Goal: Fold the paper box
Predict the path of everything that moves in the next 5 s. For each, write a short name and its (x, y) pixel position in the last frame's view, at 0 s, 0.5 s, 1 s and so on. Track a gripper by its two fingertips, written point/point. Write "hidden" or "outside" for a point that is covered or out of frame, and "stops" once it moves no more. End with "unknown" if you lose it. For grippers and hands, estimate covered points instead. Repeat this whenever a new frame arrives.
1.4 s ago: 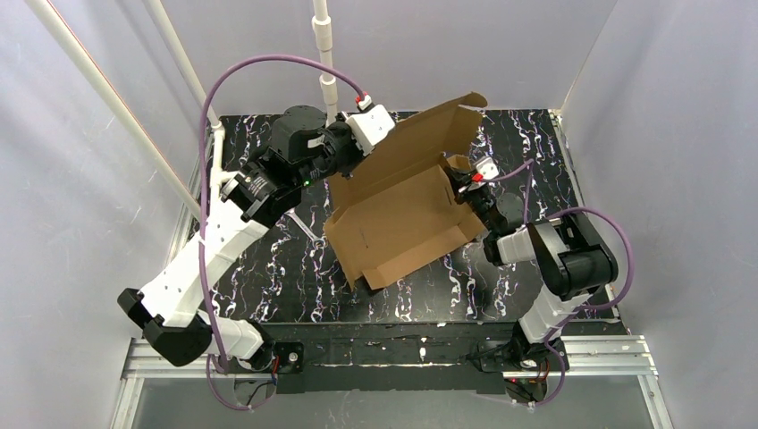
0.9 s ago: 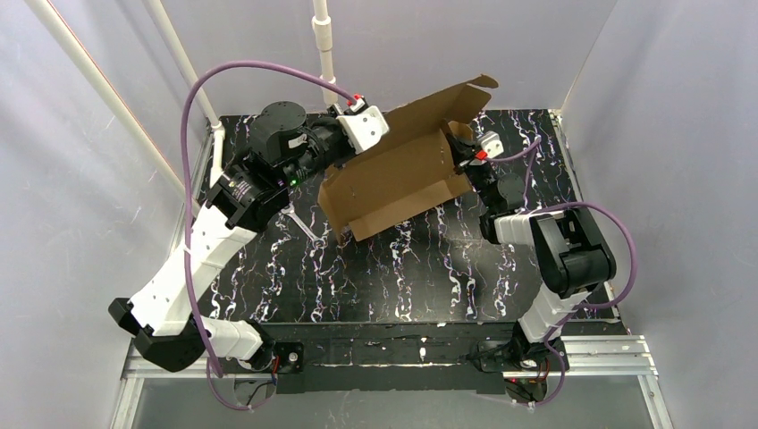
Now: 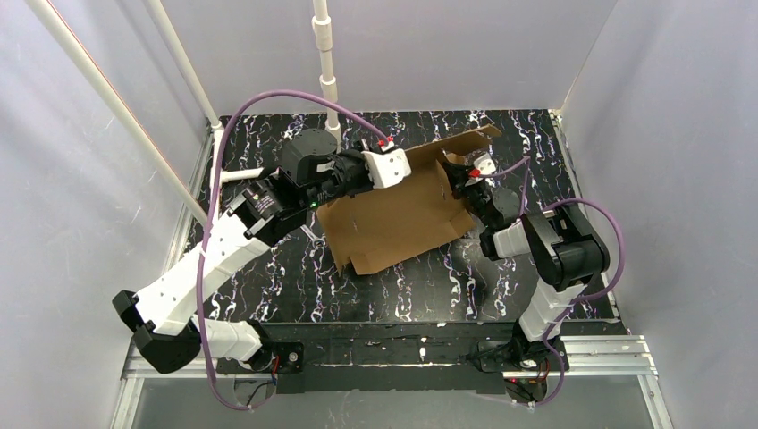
brown cardboard box: (399, 204) (407, 200) (415, 197) (422, 192) (422, 181) (417, 174) (409, 175) (406, 180) (407, 174) (404, 174) (396, 177)
robot's right gripper: (445, 161)/(445, 161) (445, 161)/(448, 159) (463, 164)/(480, 147) (483, 179)/(501, 165) (491, 177)/(491, 177) (492, 157)/(492, 157) (476, 160)/(476, 160) (476, 163)/(476, 163) (474, 167)/(474, 167) (471, 169)/(471, 169) (465, 175)/(465, 175)

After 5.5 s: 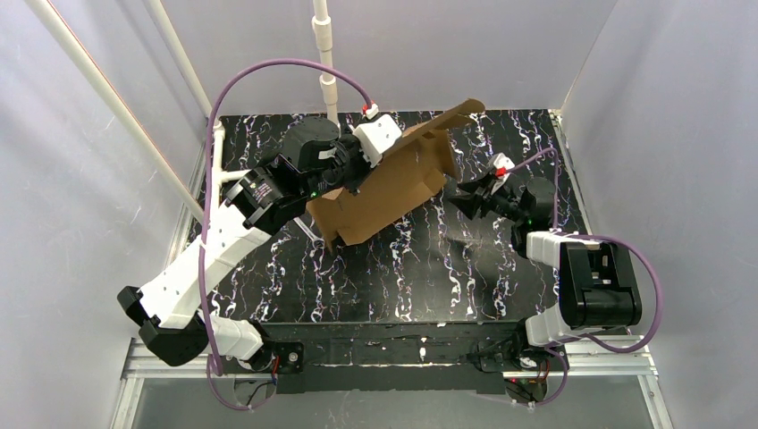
brown cardboard box: (386, 180) (387, 184) (389, 185) (389, 185) (394, 190) (399, 196) (398, 201) (397, 206) (392, 207) (386, 208) (383, 209)
robot's left gripper: (377, 158)/(378, 159) (379, 165)/(379, 166) (381, 168)/(382, 169) (380, 168)/(381, 169) (378, 169)/(379, 169) (389, 189)/(389, 190) (389, 195)/(390, 196) (388, 203)/(388, 204) stops
robot's right gripper: (450, 195)/(459, 183) (469, 170)/(486, 152) (448, 166)/(463, 154) (452, 147)/(452, 147) (464, 171)/(464, 171) (460, 182)/(460, 182) (459, 186)/(459, 186) (458, 187)/(458, 187) (454, 192)/(457, 190) (447, 206)/(453, 199) (459, 185)/(471, 172)

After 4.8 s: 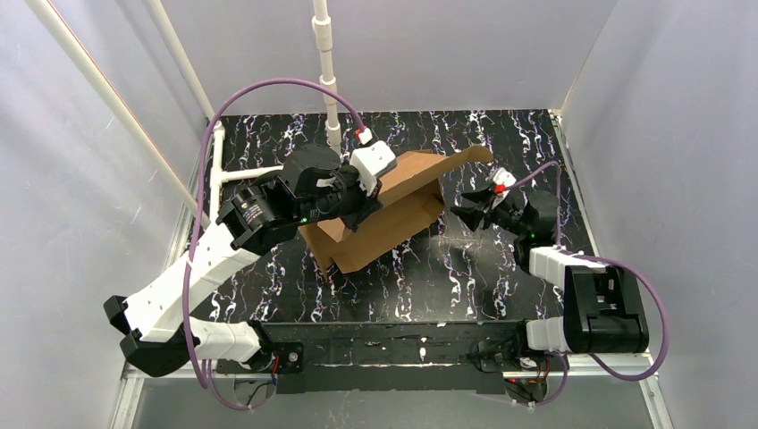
brown cardboard box: (383, 209) (383, 209) (383, 209) (383, 211) (385, 212) (386, 215) (388, 217) (388, 222) (388, 229) (389, 229) (393, 233)
robot's right gripper: (452, 206)/(463, 192) (454, 180)/(467, 168) (437, 179)/(447, 170) (436, 180)/(442, 168) (437, 191)/(443, 180) (439, 196)/(447, 180) (440, 216)/(447, 196) (441, 218)/(446, 203) (438, 214)/(445, 199) (441, 217)/(448, 201) (447, 215)/(452, 197)

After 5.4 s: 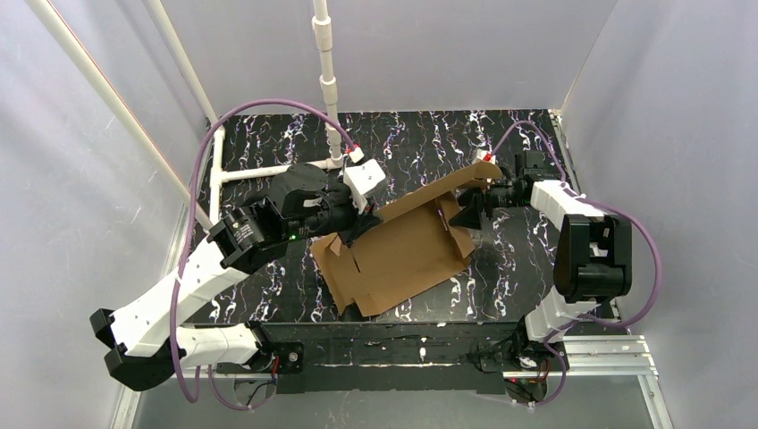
brown cardboard box: (399, 239) (423, 266) (429, 264) (432, 258) (434, 254) (434, 254) (434, 254) (434, 253) (434, 252) (434, 249) (428, 231)
robot's left gripper: (383, 218)/(384, 219) (383, 224)/(384, 225) (380, 218)/(381, 218) (383, 212)/(384, 213) (378, 210)/(379, 211) (377, 212)/(378, 212) (378, 211)/(379, 212) (380, 215)/(381, 215) (382, 214)/(383, 215) (380, 212)/(381, 213) (378, 182)/(378, 182)
robot's right gripper: (450, 221)/(454, 204) (460, 231)/(467, 216) (474, 227)/(486, 209) (486, 230)/(502, 210) (495, 228)/(512, 209) (487, 227)/(502, 206) (482, 223)/(492, 210) (486, 214)/(486, 214) (489, 210)/(489, 210) (490, 204)/(490, 204) (483, 192)/(483, 192)

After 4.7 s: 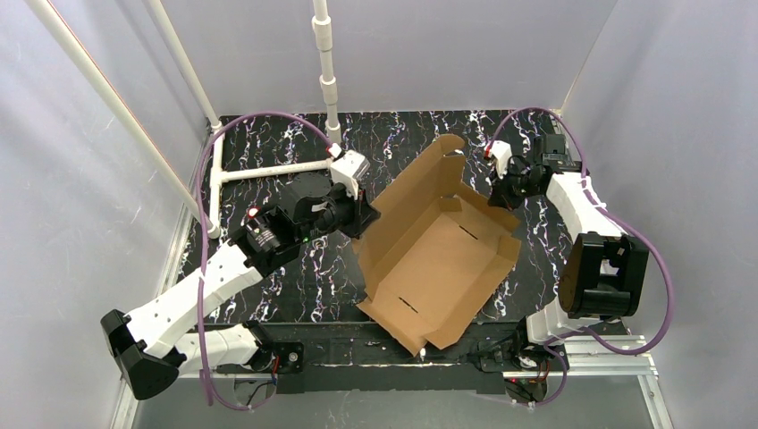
brown cardboard box: (434, 248) (424, 219) (413, 203) (409, 193) (406, 185) (404, 189) (405, 195) (412, 202) (410, 189) stops
robot's left gripper: (378, 211)/(379, 211) (378, 176)/(379, 177) (385, 157)/(386, 158) (391, 146)/(392, 146) (392, 148)/(392, 149) (391, 169)/(392, 170) (395, 175)/(396, 177) (398, 175)/(398, 177) (392, 154)/(392, 155) (392, 164)/(393, 165) (386, 183)/(387, 184)
robot's right gripper: (489, 202)/(489, 202) (482, 190)/(482, 190) (466, 185)/(466, 185) (463, 166)/(463, 166) (461, 173)/(461, 173) (463, 176)/(463, 176) (471, 186)/(472, 185) (480, 184)/(480, 184) (475, 173)/(475, 173) (469, 178)/(469, 178) (466, 188)/(466, 188)

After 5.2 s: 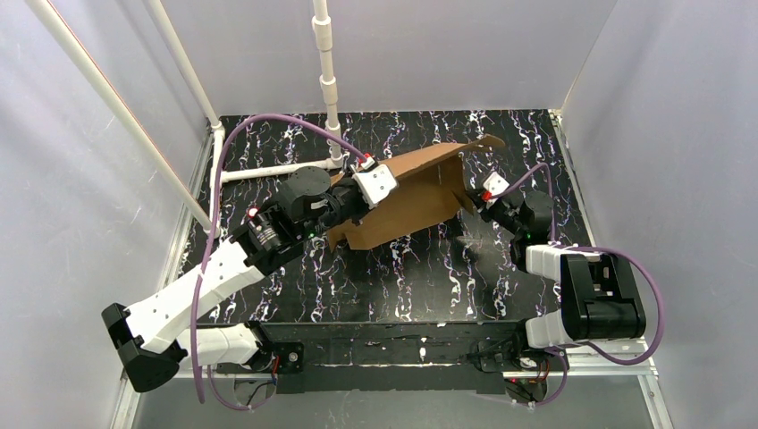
robot's left gripper: (386, 184)/(387, 185) (391, 193)/(392, 194) (394, 178)/(395, 179) (390, 160)/(391, 161) (393, 177)/(394, 178) (391, 184)/(392, 185) (396, 195)/(396, 196) (399, 202)/(400, 202) (400, 205)/(401, 206) (399, 207)/(400, 208) (396, 212)/(396, 213)
robot's right gripper: (466, 189)/(466, 189) (466, 188)/(466, 188) (469, 182)/(469, 182) (462, 177)/(462, 177) (463, 186)/(463, 186) (466, 190)/(466, 190) (463, 197)/(463, 197) (460, 204)/(460, 204) (461, 212)/(461, 212) (459, 222)/(460, 220) (472, 191)/(484, 179)

